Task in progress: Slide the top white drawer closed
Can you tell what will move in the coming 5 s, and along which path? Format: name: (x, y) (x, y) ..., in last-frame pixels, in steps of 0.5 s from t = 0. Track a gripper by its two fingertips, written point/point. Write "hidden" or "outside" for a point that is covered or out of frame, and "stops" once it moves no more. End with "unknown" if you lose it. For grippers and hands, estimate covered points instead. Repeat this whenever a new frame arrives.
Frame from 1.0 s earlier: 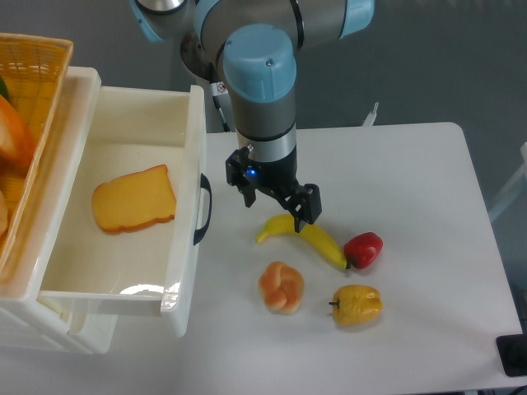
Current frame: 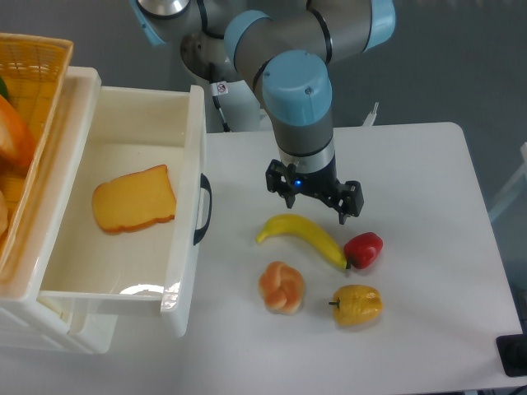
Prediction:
white drawer with black handle: (124, 206) (124, 206) (124, 206) (124, 206) (124, 206) (124, 206) (121, 206) (116, 206) (104, 206) (88, 206) (73, 204)
slice of toast bread: (134, 199) (134, 199) (134, 199) (134, 199) (134, 199) (134, 199) (131, 199) (125, 199) (110, 199) (92, 198) (75, 197)
gripper: (343, 218)/(294, 204) (339, 217)/(290, 208) (317, 227)/(269, 220) (296, 232)/(250, 224) (280, 237)/(235, 228) (275, 238)/(230, 228) (270, 239)/(226, 229) (263, 241)/(218, 229) (247, 239)/(202, 226) (231, 239)/(186, 224) (212, 239)/(168, 221)

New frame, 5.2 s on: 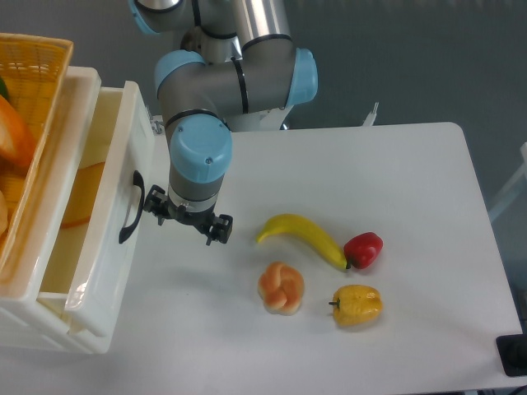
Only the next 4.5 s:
white drawer with black handle: (68, 203) (59, 202) (54, 202) (51, 201) (49, 201) stops
slice of toast bread: (68, 197) (59, 196) (55, 195) hidden hidden hidden hidden hidden hidden hidden
gripper: (207, 239)/(163, 221) (196, 240)/(152, 220) (193, 239)/(150, 219) (189, 237)/(145, 218) (188, 236)/(144, 217) (187, 236)/(143, 217) (185, 233)/(141, 214) (189, 235)/(144, 215) (243, 247)/(194, 231) (310, 249)/(261, 230)

